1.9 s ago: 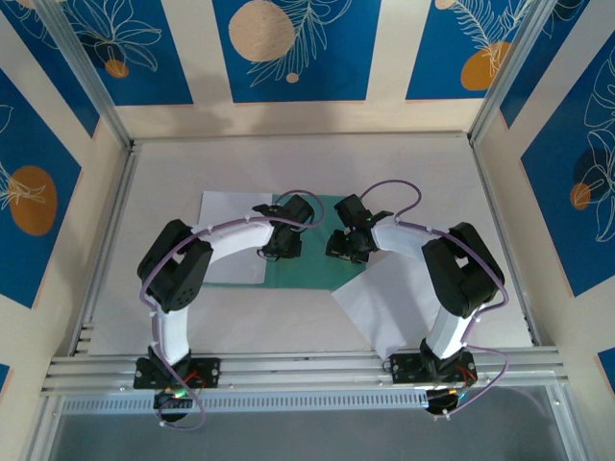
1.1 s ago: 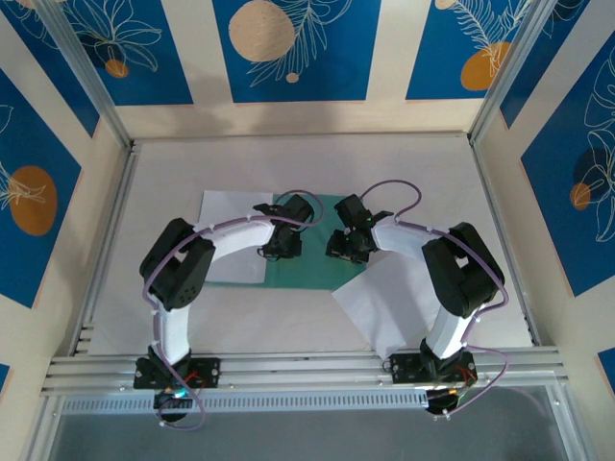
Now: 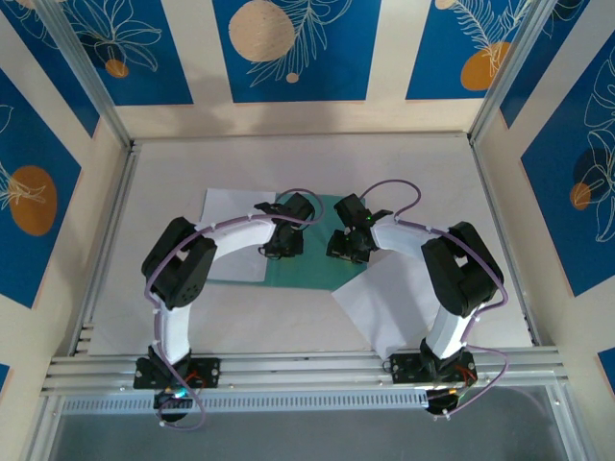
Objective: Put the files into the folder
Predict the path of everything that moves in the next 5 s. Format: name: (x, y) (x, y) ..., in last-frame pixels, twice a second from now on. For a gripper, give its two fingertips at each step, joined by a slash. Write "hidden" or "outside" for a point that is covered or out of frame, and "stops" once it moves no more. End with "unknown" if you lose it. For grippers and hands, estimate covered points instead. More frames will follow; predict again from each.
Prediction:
robot's left gripper: (288, 253)/(289, 253) (289, 248)/(290, 248) (287, 235)/(293, 235) (282, 228)/(289, 229) (273, 248)/(275, 248) (280, 236)/(282, 236) (286, 224)/(287, 224) (285, 220)/(287, 220) (259, 225)/(271, 224) (243, 243)/(256, 241) (262, 232)/(277, 231)
robot's right gripper: (333, 254)/(346, 258) (333, 254)/(346, 258) (333, 254)/(346, 258) (334, 255)/(347, 258) (334, 254)/(347, 257) (334, 254)/(347, 258) (334, 255)/(347, 258) (334, 255)/(347, 258) (337, 256)/(350, 258) (347, 250)/(360, 252) (373, 226)/(389, 233)

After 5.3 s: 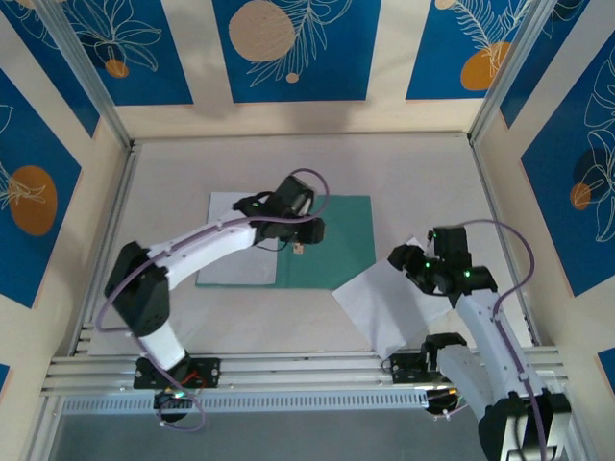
white sheet of paper: (398, 295) (398, 295) (398, 295) (395, 292) (392, 288) (390, 285) (388, 283) (387, 281) stops
robot's left gripper: (305, 232)/(320, 234) (329, 257)/(344, 260) (327, 260)/(342, 264) (319, 263)/(335, 267) (318, 265)/(334, 268) (321, 265)/(336, 268) (330, 267)/(344, 270) (335, 273)/(348, 276) (332, 281)/(346, 283) (333, 284)/(346, 286) (333, 285)/(348, 288)
robot's right gripper: (392, 258)/(407, 270) (391, 276)/(404, 289) (382, 275)/(396, 288) (373, 268)/(386, 279) (371, 261)/(384, 271) (367, 259)/(381, 268) (383, 252)/(397, 263) (393, 253)/(405, 265) (389, 237)/(400, 248) (378, 227)/(389, 236) (361, 218)/(372, 226)

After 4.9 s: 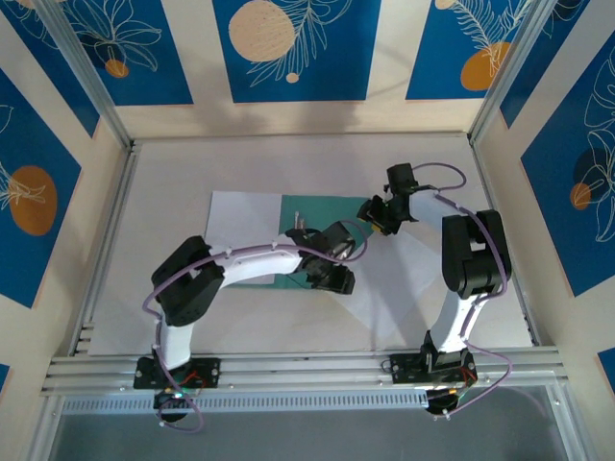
robot's left gripper: (333, 288)/(348, 291) (352, 255)/(377, 266) (353, 248)/(375, 258) (352, 250)/(373, 259) (351, 254)/(372, 262) (346, 250)/(369, 259) (347, 250)/(367, 257) (347, 252)/(368, 259) (345, 250)/(367, 258) (350, 253)/(372, 258) (350, 256)/(373, 257)
robot's right gripper: (361, 218)/(373, 226) (387, 236)/(398, 247) (397, 268)/(408, 285) (397, 274)/(409, 291) (394, 271)/(405, 288) (394, 271)/(405, 288) stops

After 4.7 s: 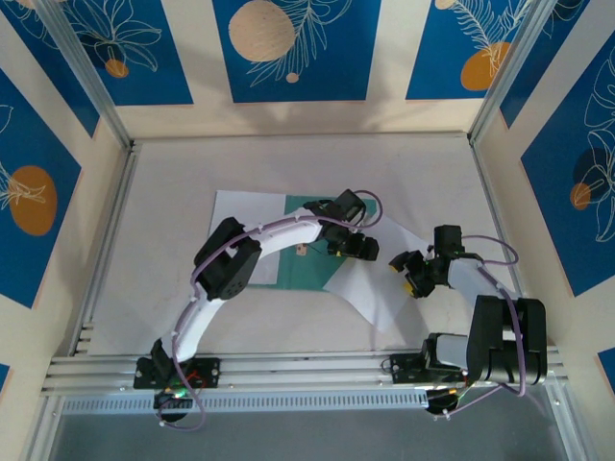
white sheet of paper: (383, 271) (382, 269) (382, 268) (382, 267) (381, 267) (381, 267) (380, 268) (375, 262) (345, 232) (303, 215) (321, 229)
robot's left gripper: (351, 255)/(373, 259) (349, 258)/(371, 258) (348, 257)/(370, 254) (350, 255)/(369, 251) (345, 254)/(361, 251) (345, 254)/(358, 251) (346, 261)/(357, 259) (349, 260)/(349, 260) (332, 222)/(332, 222) (295, 204)/(295, 204) (330, 210)/(330, 210)
robot's right gripper: (393, 268)/(404, 284) (391, 267)/(403, 283) (391, 267)/(403, 283) (391, 267)/(403, 283) (391, 268)/(403, 283) (390, 268)/(402, 283) (389, 268)/(402, 283) (386, 264)/(400, 279) (375, 244)/(387, 258) (365, 232)/(368, 253) (359, 223)/(359, 247)

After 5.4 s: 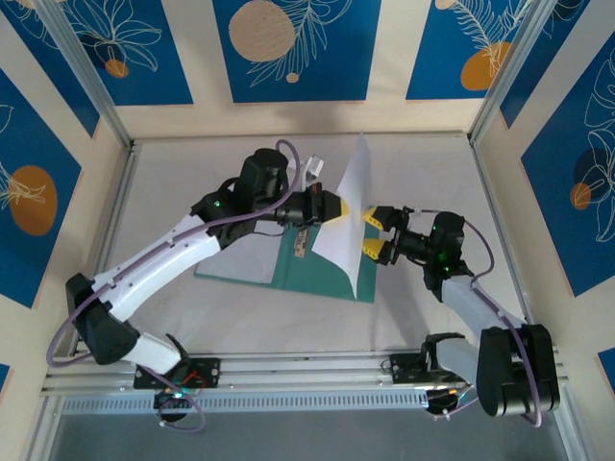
white sheet of paper: (349, 219) (341, 232) (341, 229) (346, 223) (349, 214) (350, 211) (351, 215) (352, 218) stops
robot's left gripper: (348, 211)/(348, 211) (320, 223)/(320, 223) (326, 218)/(326, 218) (337, 210)/(337, 210) (339, 205)/(339, 205) (339, 213)/(339, 213) (324, 222)/(324, 222) (320, 216)/(320, 216) stops
robot's right gripper: (363, 215)/(360, 238) (378, 208)/(372, 228) (376, 212)/(371, 231) (377, 210)/(371, 228) (380, 213)/(373, 226) (380, 214)/(373, 226) (380, 214)/(374, 225) (380, 216)/(374, 227) (379, 217)/(373, 229) (378, 219)/(374, 228) (376, 223)/(375, 226)

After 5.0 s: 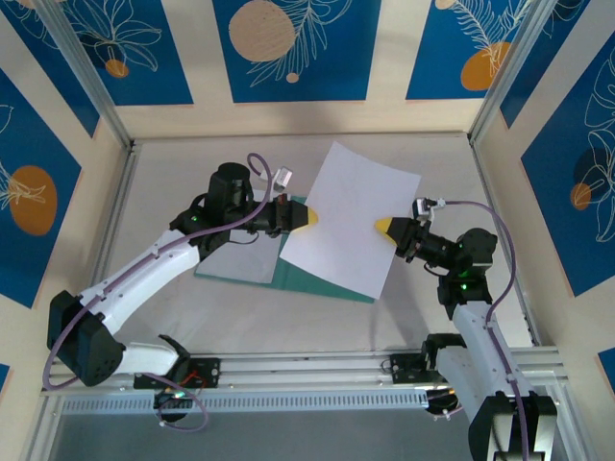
white sheet of paper: (351, 220) (350, 227) (368, 230) (366, 235) (335, 230) (330, 238) (334, 239) (337, 242) (339, 246) (341, 250) (341, 250)
robot's left gripper: (316, 218)/(316, 218) (307, 217)/(316, 211) (272, 226)/(289, 218) (265, 238)/(285, 229) (261, 242)/(281, 232) (259, 243)/(279, 234) stops
robot's right gripper: (376, 223)/(375, 226) (375, 225)/(375, 227) (383, 231)/(383, 231) (364, 227)/(364, 227) (347, 222)/(348, 223) (348, 233)/(349, 234) (354, 239)/(354, 239) (357, 239)/(357, 239) (357, 244)/(358, 244) stops

